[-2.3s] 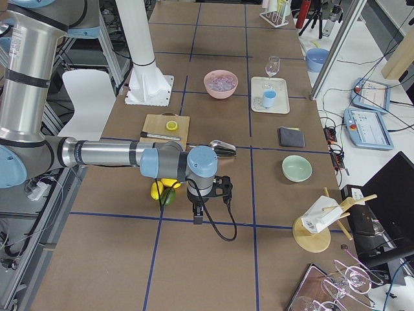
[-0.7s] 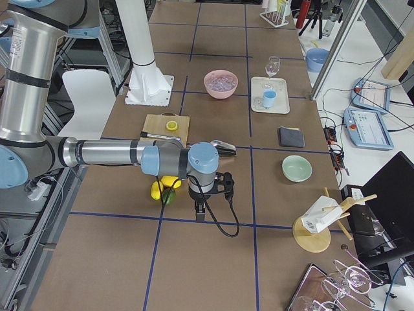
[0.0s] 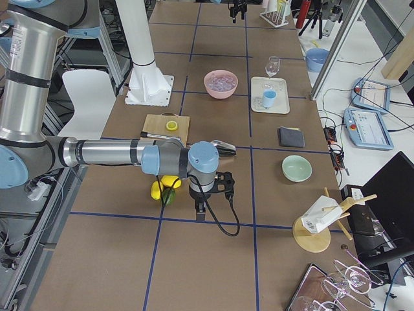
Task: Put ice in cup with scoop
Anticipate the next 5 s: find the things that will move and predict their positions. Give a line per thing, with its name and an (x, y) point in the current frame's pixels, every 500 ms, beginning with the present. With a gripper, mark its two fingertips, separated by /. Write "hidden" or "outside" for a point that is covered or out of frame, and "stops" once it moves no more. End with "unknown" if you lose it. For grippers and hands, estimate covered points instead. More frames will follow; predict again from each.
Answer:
robot's left gripper: (243, 19)/(235, 23) (237, 37)/(227, 38) (230, 52)/(218, 51) (232, 59)/(219, 56) (237, 63)/(224, 61) (234, 66)/(221, 64) (236, 70)/(222, 71) (228, 73)/(215, 72) (224, 75)/(211, 72) (227, 74)/(214, 73) (227, 75)/(214, 74)
robot's right gripper: (199, 194)/(199, 217) (199, 191)/(200, 213) (200, 187)/(200, 209) (200, 187)/(200, 210) (200, 187)/(201, 209) (200, 186)/(201, 209) (201, 182)/(203, 205) (209, 173)/(211, 195) (214, 158)/(215, 178) (211, 147)/(213, 166) (203, 138)/(202, 155)

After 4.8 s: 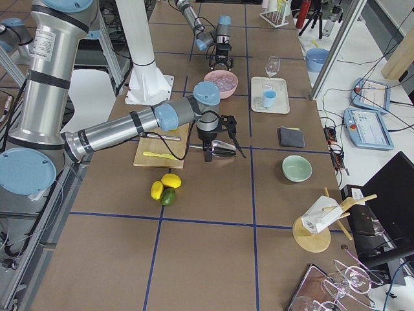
metal scoop: (218, 148) (218, 148) (218, 148) (218, 148) (218, 148) (220, 145) (222, 137) (226, 117) (227, 99) (219, 85) (217, 81)
robot's right gripper: (206, 142)/(207, 159) (198, 135)/(196, 151) (197, 139)/(195, 153) (198, 139)/(195, 151) (195, 142)/(193, 150) (192, 145)/(191, 148) (195, 138)/(195, 141) (202, 128)/(202, 131) (207, 105)/(208, 107) (201, 90)/(203, 92) (197, 86)/(200, 87)

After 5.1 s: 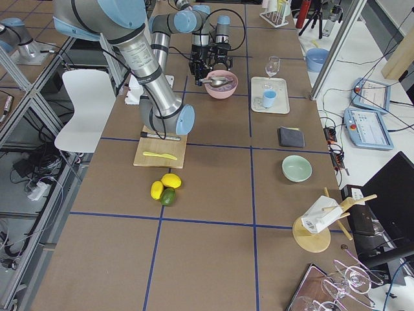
metal scoop: (217, 81) (217, 81) (215, 82) (213, 83) (213, 83) (217, 83) (219, 82) (218, 79) (218, 76) (227, 75) (236, 74)
robot's right gripper: (197, 86)/(200, 87) (198, 82)/(200, 83) (198, 78)/(200, 79) (195, 79)/(198, 80) (197, 79)/(200, 80) (201, 84)/(204, 85) (202, 89)/(204, 89) (201, 89)/(203, 90) (202, 86)/(205, 87) (204, 78)/(207, 80) (211, 76)/(213, 78)

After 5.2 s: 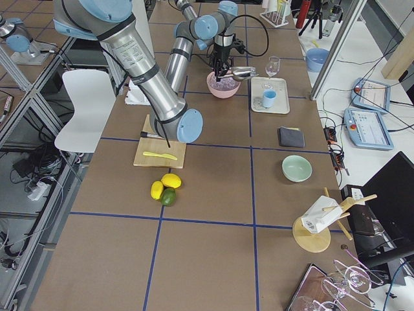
metal scoop: (241, 74) (248, 78) (255, 82) (257, 84) (257, 83) (257, 83) (257, 82) (259, 82) (259, 83) (256, 93) (247, 113)
robot's right gripper: (215, 79)/(217, 81) (225, 85)/(227, 87) (232, 86)/(234, 88) (236, 86)/(239, 87) (237, 85)/(240, 86) (240, 84)/(243, 85) (240, 84)/(243, 84) (240, 82)/(244, 83) (238, 84)/(241, 85) (227, 94)/(228, 96) (217, 111)/(217, 114)

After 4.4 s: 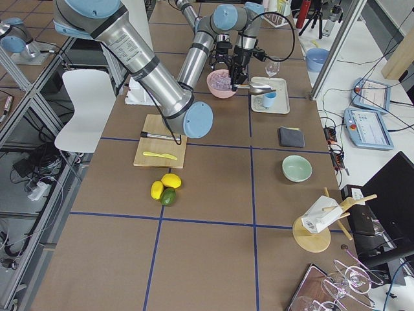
metal scoop: (257, 89) (248, 109) (240, 125) (232, 134) (224, 142) (219, 148) stops
robot's left gripper: (228, 73)/(215, 72) (228, 73)/(214, 72) (228, 73)/(214, 72) (228, 73)/(214, 73) (228, 73)/(214, 73) (228, 73)/(214, 73) (228, 73)/(214, 73) (228, 73)/(215, 72) (232, 68)/(220, 68) (237, 59)/(225, 58) (247, 46)/(236, 46)
robot's right gripper: (229, 92)/(231, 94) (219, 108)/(219, 110) (210, 125)/(210, 128) (198, 136)/(198, 139) (194, 144)/(193, 147) (192, 145)/(192, 148) (194, 139)/(194, 148) (215, 136)/(214, 150) (227, 150)/(231, 166) (222, 174)/(228, 193) (209, 190)/(213, 212)

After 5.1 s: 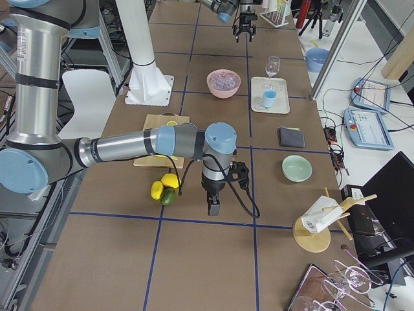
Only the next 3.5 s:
robot's left gripper: (251, 42)/(239, 42) (261, 16)/(250, 18) outside outside outside stops

